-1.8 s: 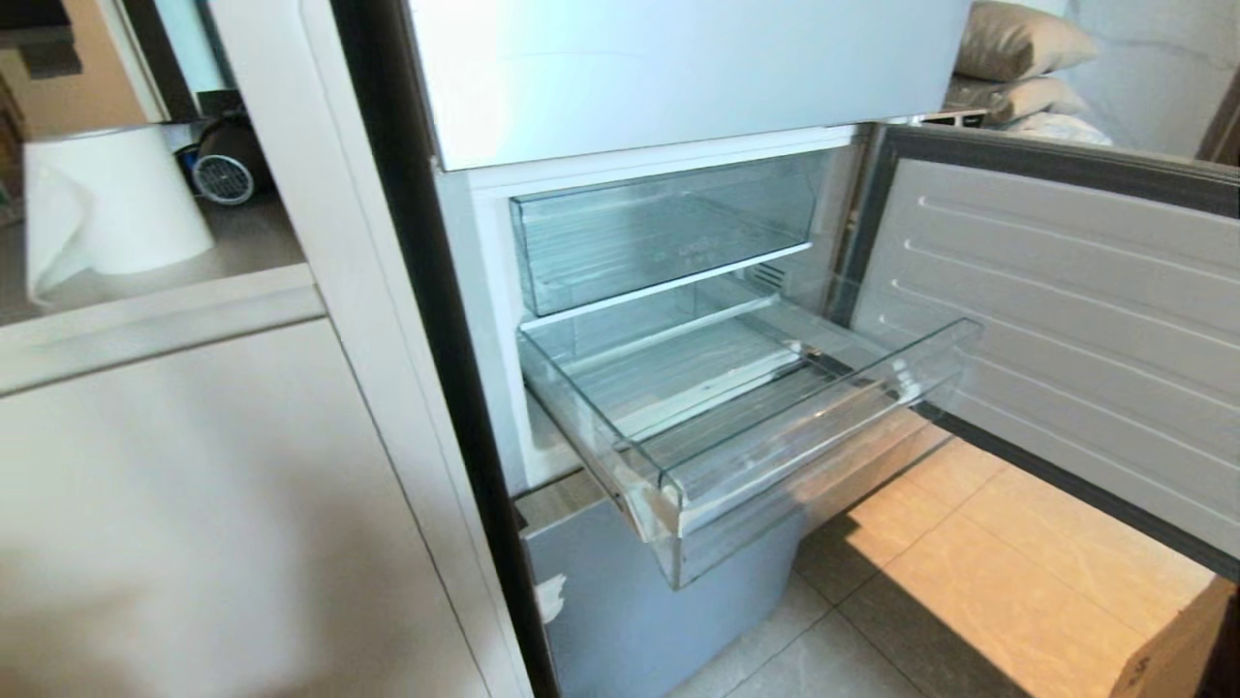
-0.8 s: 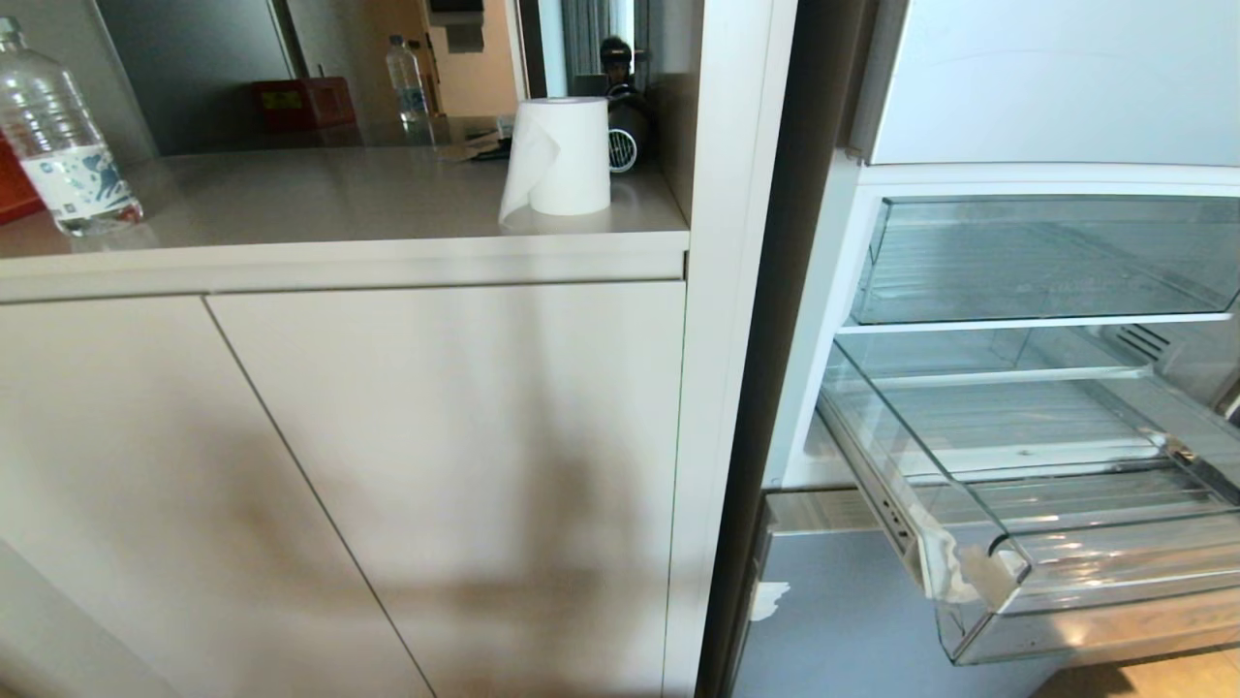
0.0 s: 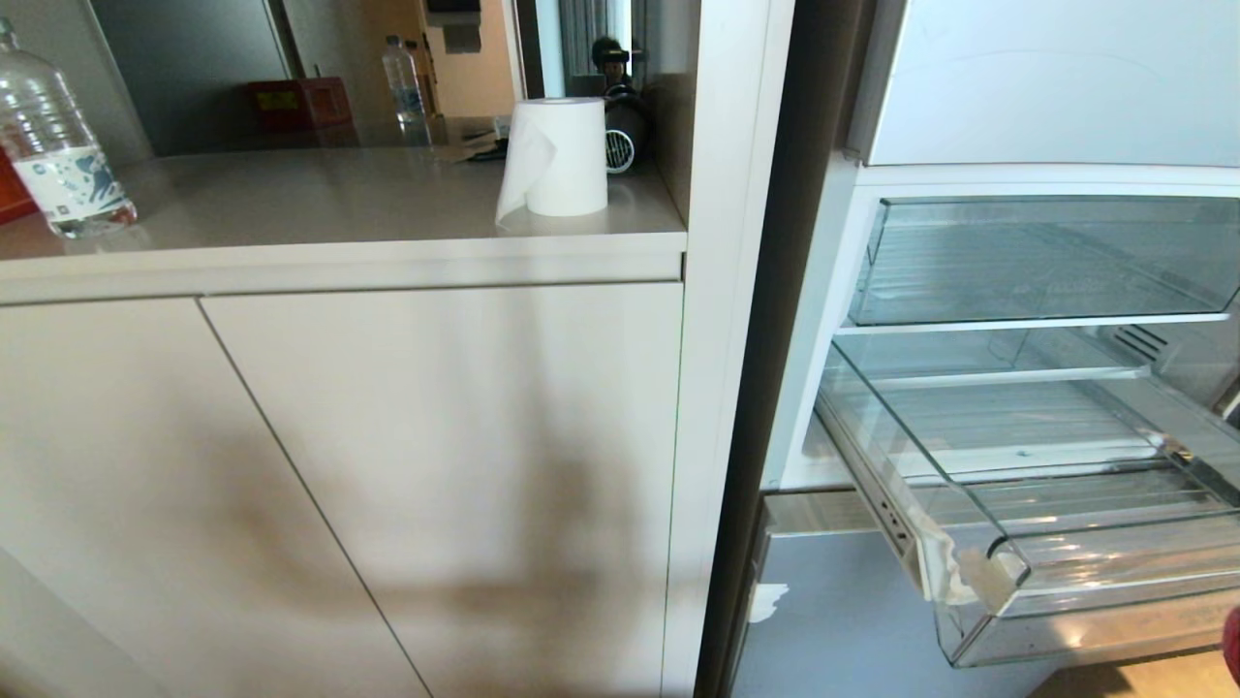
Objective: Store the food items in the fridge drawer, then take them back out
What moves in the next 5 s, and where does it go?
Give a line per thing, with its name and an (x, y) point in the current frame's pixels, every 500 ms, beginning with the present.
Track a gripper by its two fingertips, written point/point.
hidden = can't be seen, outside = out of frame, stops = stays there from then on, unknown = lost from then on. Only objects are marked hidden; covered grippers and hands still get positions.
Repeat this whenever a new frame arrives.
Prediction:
red apple: (1236, 650) (1134, 422) (1024, 375) (991, 414) (968, 426) (964, 436) (961, 442) (961, 442) (961, 442) (961, 442) (889, 430)
clear plastic fridge drawer: (1066, 479) (1066, 479) (1066, 479) (1066, 479) (1066, 479) (1066, 479) (1066, 479) (1066, 479) (1066, 479) (1066, 479) (990, 462)
fridge door with grey seal: (1232, 399) hidden hidden hidden hidden hidden hidden hidden (1232, 399) (1232, 399) (1196, 381)
robot's right gripper: outside (1091, 392)/(1147, 403) (983, 355)/(1037, 368) (952, 397)/(1004, 411) (931, 409)/(982, 422) (920, 410)/(985, 428) (968, 379)/(1051, 395) (1196, 389)/(1201, 390) (1229, 689)/(1232, 689) outside outside

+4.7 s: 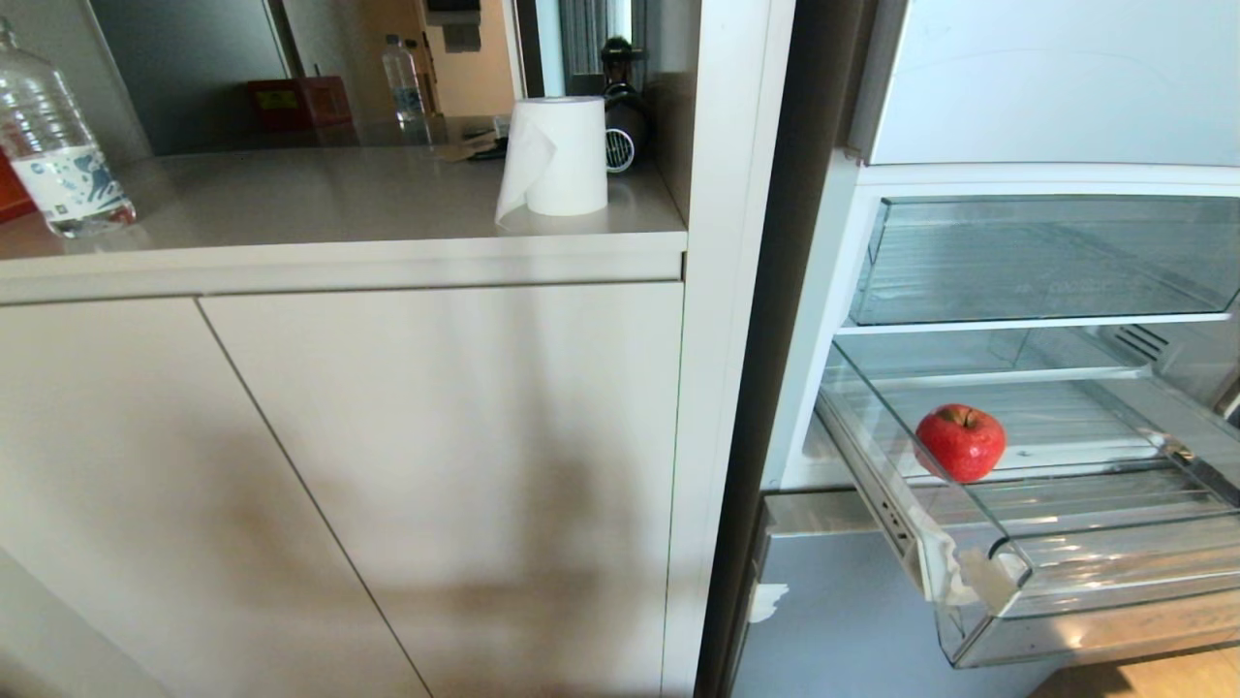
red apple: (961, 442) (826, 420) (692, 397) (544, 405) (515, 409) stops
clear plastic fridge drawer: (1066, 479) (924, 448) (783, 417) (610, 413) (581, 417) stops
fridge door with grey seal: (1232, 399) (1164, 364) (1097, 330) (981, 310) (955, 304) stops

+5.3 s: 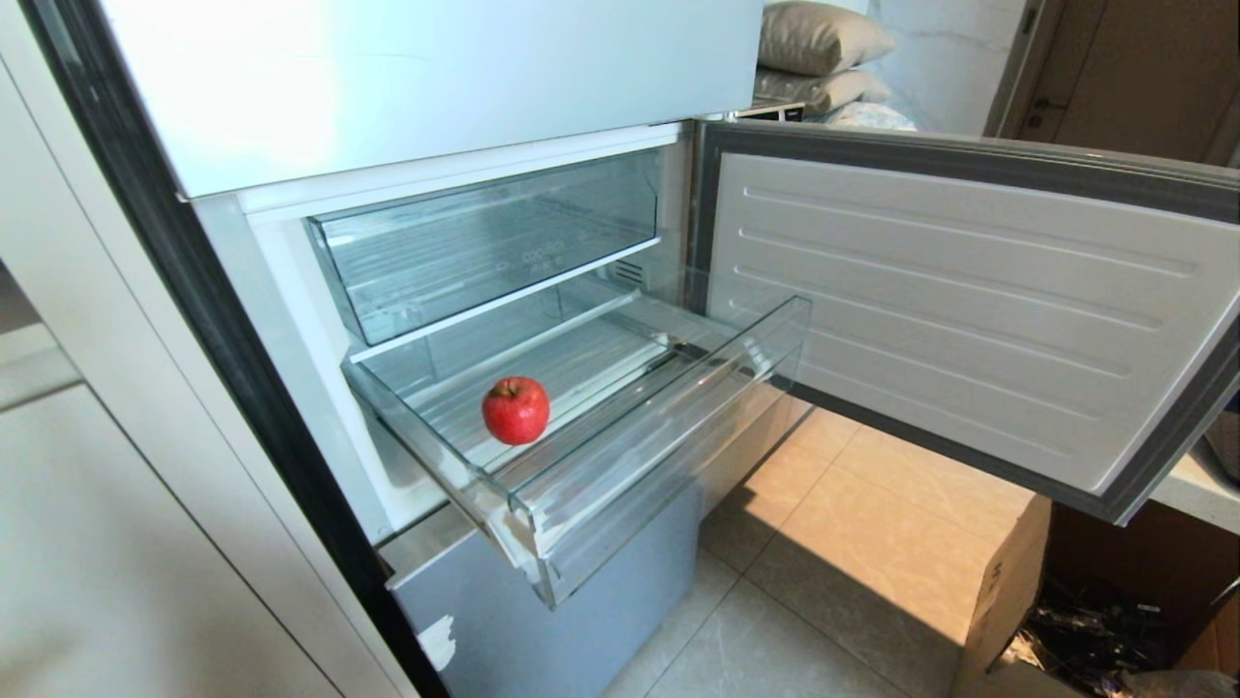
red apple: (515, 409) (515, 409) (515, 409) (515, 409) (515, 409) (515, 409) (515, 409) (515, 409) (515, 409) (620, 406) (740, 401)
clear plastic fridge drawer: (581, 417) (581, 417) (581, 417) (581, 417) (581, 417) (581, 417) (581, 417) (581, 417) (581, 417) (702, 421) (841, 427)
fridge door with grey seal: (955, 304) (955, 304) (955, 304) (955, 304) (955, 304) (955, 304) (955, 304) (955, 304) (955, 304) (1035, 318) (1128, 334)

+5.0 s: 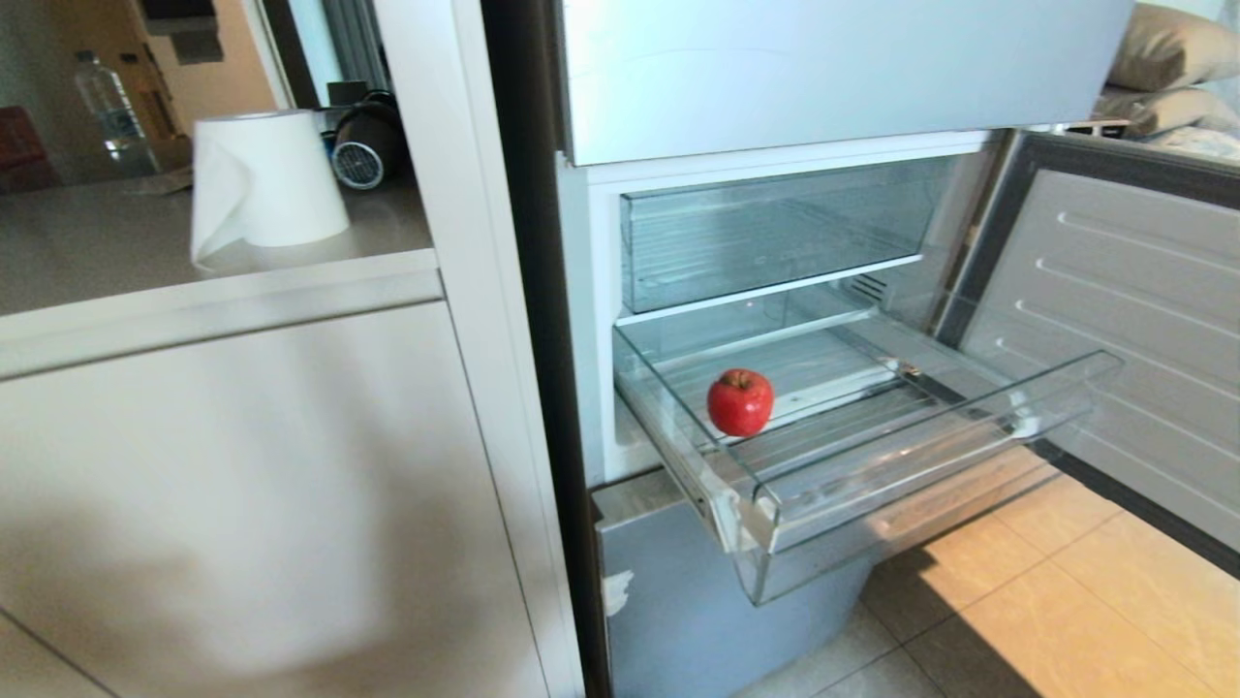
red apple: (740, 401) (843, 417) stops
small orange pumpkin: hidden hidden hidden hidden (1015, 343) (979, 361) (950, 380) (931, 395) (932, 405) stops
clear plastic fridge drawer: (841, 427) (961, 450) stops
fridge door with grey seal: (1128, 334) (1186, 349) stops
robot's right gripper: outside outside outside (1078, 309)/(1163, 310) (978, 337)/(1047, 336) (938, 361)/(999, 359) (908, 379)/(964, 378) (891, 391)/(950, 390) (890, 381)/(963, 381) (946, 339)/(1010, 339) (1126, 321)/(1129, 321)

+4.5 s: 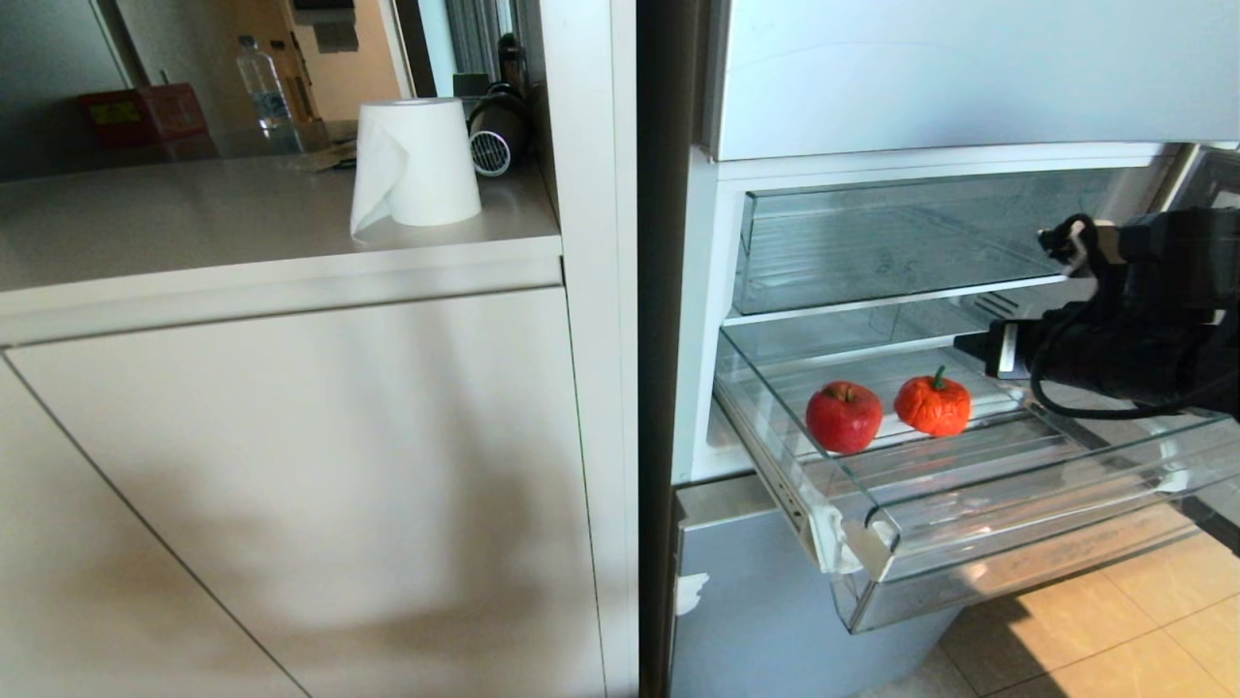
red apple: (843, 417) (843, 417) (843, 417) (839, 413) (821, 395) (804, 376) (780, 351) (748, 318) stops
small orange pumpkin: (932, 405) (932, 405) (932, 405) (928, 402) (909, 387) (890, 372) (861, 350) (818, 318) stops
clear plastic fridge drawer: (961, 450) (961, 450) (961, 450) (958, 446) (944, 428) (929, 411) (908, 386) (876, 353) stops
robot's right gripper: (954, 336)/(1016, 337) (1139, 324)/(1142, 324) outside outside outside (1131, 497)/(1133, 498) (994, 408)/(996, 409) (917, 384)/(919, 384) (961, 393)/(962, 394) (1160, 531)/(1162, 531) outside

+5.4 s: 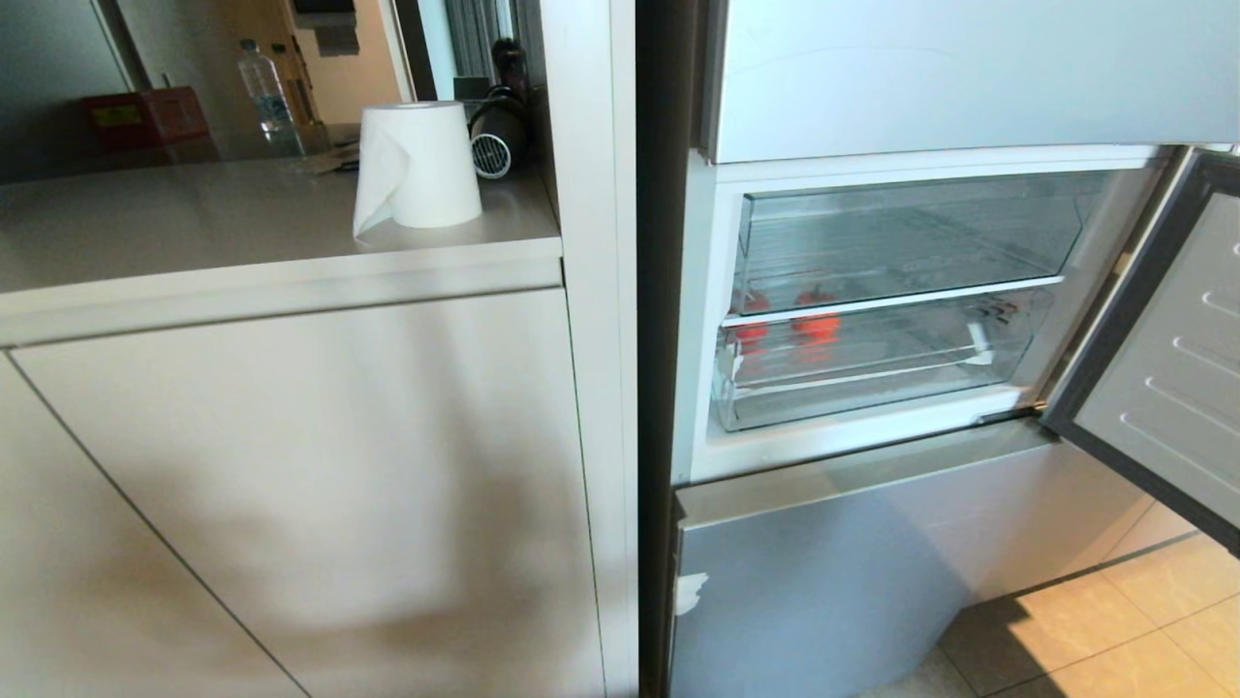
red apple: (748, 318) (739, 318) (608, 318) (515, 328) (459, 334) stops
small orange pumpkin: (818, 318) (809, 317) (676, 306) (585, 311) (531, 314) stops
clear plastic fridge drawer: (876, 353) (865, 352) (713, 339) (614, 343) (554, 345) stops
fridge door with grey seal: (1186, 349) (1180, 348) (1099, 330) (1033, 320) (994, 314) (994, 314) (994, 314) (994, 314) (994, 314) (994, 314) (990, 330)

